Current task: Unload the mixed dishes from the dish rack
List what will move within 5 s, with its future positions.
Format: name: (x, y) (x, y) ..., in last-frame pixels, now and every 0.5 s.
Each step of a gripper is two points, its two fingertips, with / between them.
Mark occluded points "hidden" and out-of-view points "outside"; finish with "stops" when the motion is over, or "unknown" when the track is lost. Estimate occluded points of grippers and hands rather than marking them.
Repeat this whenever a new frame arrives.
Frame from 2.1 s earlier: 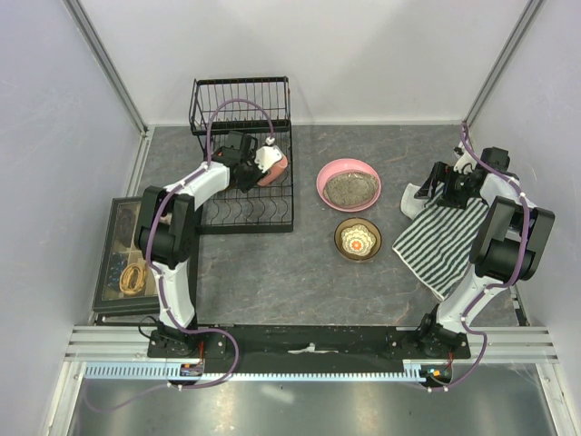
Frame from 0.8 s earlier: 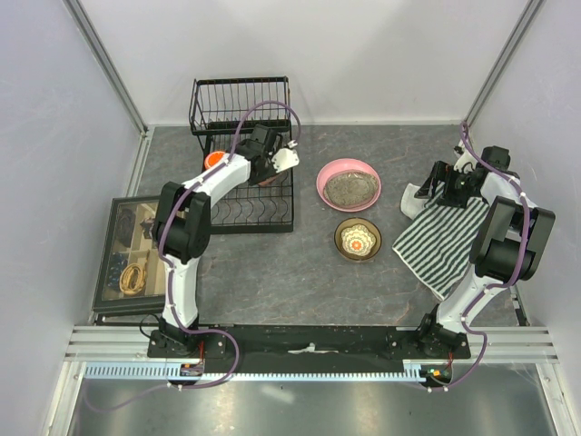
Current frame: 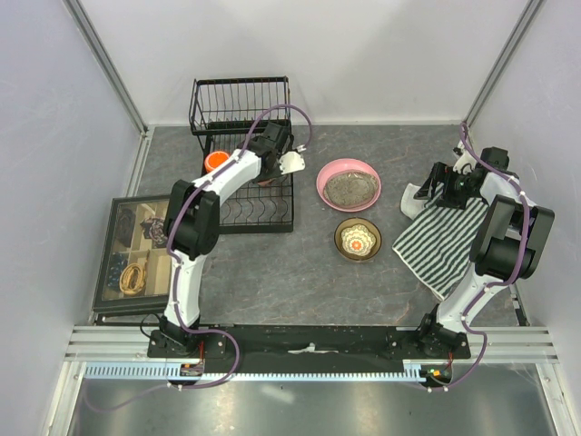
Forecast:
pink mug: (271, 171) (271, 169) (271, 169) (271, 169) (271, 167) (268, 164) (268, 161) (277, 159) (292, 151) (301, 137) (306, 134)
robot's left gripper: (252, 168)/(255, 177) (252, 169)/(253, 173) (253, 170)/(253, 172) (253, 173)/(254, 175) (254, 172)/(255, 174) (249, 170)/(251, 172) (250, 168)/(252, 170) (268, 181)/(270, 183) (293, 172)/(294, 172) (304, 160)/(304, 159) (310, 158)/(310, 157)
robot's right gripper: (416, 197)/(436, 204) (415, 196)/(436, 203) (415, 196)/(435, 203) (415, 196)/(435, 203) (415, 198)/(435, 205) (415, 198)/(435, 205) (412, 194)/(432, 200) (367, 185)/(392, 176) (350, 179)/(374, 163) (337, 150)/(358, 137) (326, 143)/(345, 132)

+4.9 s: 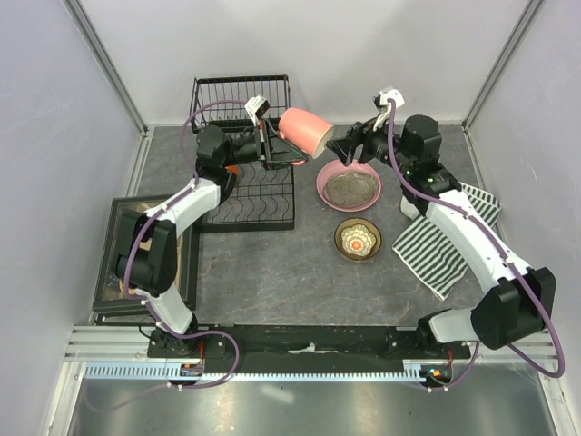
pink mug: (305, 134) (312, 140) (314, 138) (315, 138) (315, 141) (323, 139) (337, 154) (327, 196) (316, 229) (317, 243) (313, 249)
robot's left gripper: (308, 157)/(308, 156) (316, 164)/(316, 163) (322, 164)/(321, 162) (323, 160)/(322, 158) (328, 171)/(325, 165) (325, 182)/(321, 171) (273, 161)/(277, 155) (245, 169)/(261, 171) (219, 171)/(241, 180) (212, 177)/(235, 188) (213, 181)/(235, 192)
robot's right gripper: (328, 143)/(347, 132) (326, 139)/(337, 133) (323, 138)/(330, 133) (328, 132)/(329, 131) (329, 137)/(329, 137) (337, 135)/(337, 134) (351, 148)/(351, 148) (337, 188)/(337, 187) (323, 218)/(323, 217) (324, 232)/(324, 232) (321, 239)/(321, 238)

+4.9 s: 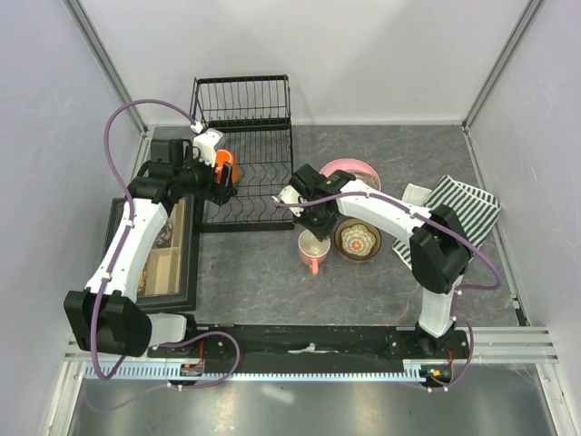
robot's left gripper: (212, 180)/(235, 191) (213, 183)/(235, 194) (215, 184)/(236, 196) (214, 183)/(236, 195) (214, 183)/(235, 195) (206, 179)/(229, 192) (200, 177)/(221, 189) (202, 169)/(222, 181) (205, 169)/(225, 182) (208, 177)/(228, 188) (210, 194)/(230, 203)
robot's right gripper: (321, 238)/(321, 238) (320, 239)/(320, 238) (318, 234)/(318, 233) (321, 232)/(322, 229) (317, 229)/(322, 221) (311, 214)/(320, 198) (311, 207)/(322, 191) (314, 207)/(326, 188) (316, 201)/(335, 176) (322, 197)/(343, 171) (325, 201)/(346, 176)

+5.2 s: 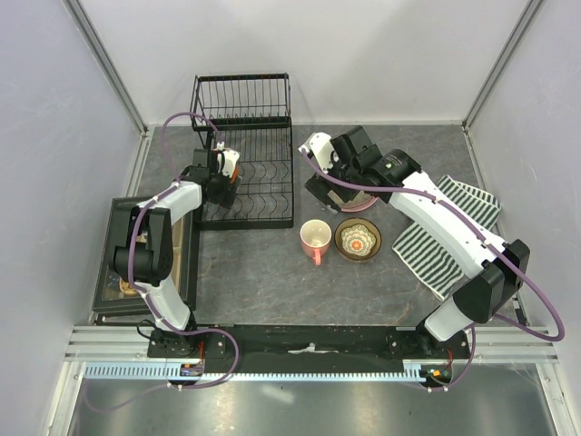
orange mug: (224, 169) (224, 169) (224, 169) (224, 168) (224, 167) (224, 167) (225, 167) (226, 166) (227, 164) (237, 166) (253, 159)
robot's left gripper: (209, 191)/(230, 200) (209, 187)/(229, 195) (209, 186)/(228, 191) (208, 184)/(224, 187) (213, 180)/(223, 183) (216, 181)/(224, 183) (216, 181)/(223, 183) (218, 181)/(221, 182) (220, 184)/(223, 185) (227, 181)/(230, 182) (248, 182)/(250, 183)
robot's right gripper: (326, 204)/(346, 178) (327, 207)/(347, 182) (327, 209)/(347, 184) (328, 212)/(347, 187) (328, 212)/(347, 187) (327, 213)/(347, 188) (327, 213)/(346, 189) (328, 216)/(347, 192) (328, 216)/(347, 192) (328, 214)/(347, 190) (325, 182)/(350, 161)

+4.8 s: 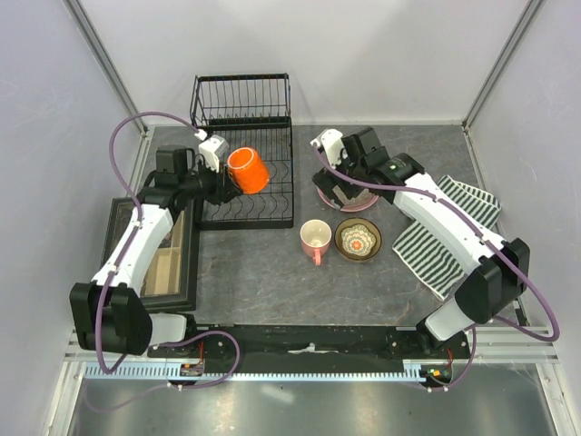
orange mug: (247, 171) (260, 146) (263, 124) (269, 122) (275, 125) (277, 123) (277, 123) (282, 127) (290, 130) (304, 133) (313, 165)
robot's left gripper: (239, 189)/(241, 191) (256, 169)/(257, 170) (264, 150)/(264, 149) (270, 148)/(269, 146) (277, 151)/(276, 150) (283, 148)/(282, 147) (285, 150)/(284, 148) (287, 158)/(284, 153) (287, 167)/(282, 156) (265, 171)/(266, 163) (234, 171)/(249, 170)
robot's right gripper: (329, 199)/(351, 177) (319, 174)/(342, 155) (311, 141)/(333, 123) (298, 133)/(318, 117) (291, 125)/(308, 110) (279, 130)/(292, 118) (283, 123)/(287, 119) (283, 125)/(287, 122) (289, 125)/(290, 124) (312, 121)/(313, 120) (322, 151)/(324, 150)

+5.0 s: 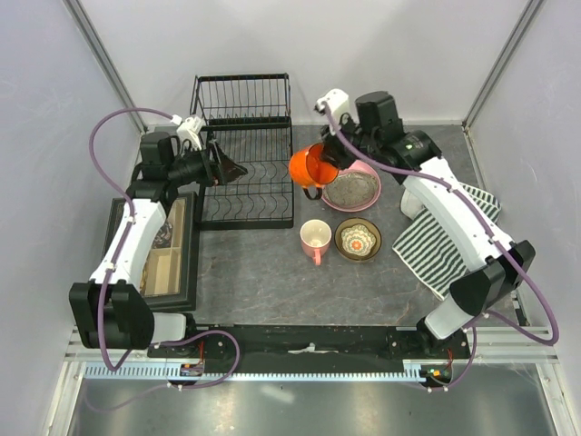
orange mug: (313, 168) (284, 221) (275, 234) (275, 239) stops
robot's left gripper: (229, 170)/(246, 170) (197, 169)/(221, 172) (186, 167)/(210, 171) (179, 167)/(205, 171) (183, 171)/(207, 175) (185, 173)/(209, 177) stops
robot's right gripper: (319, 156)/(321, 155) (288, 208)/(289, 206) (278, 224)/(279, 222) (279, 230)/(280, 229) (281, 230)/(282, 229) (284, 232)/(284, 230) (284, 232)/(284, 230) (282, 234)/(284, 230) (281, 239)/(285, 227) (275, 221)/(282, 204) (286, 183)/(300, 160)

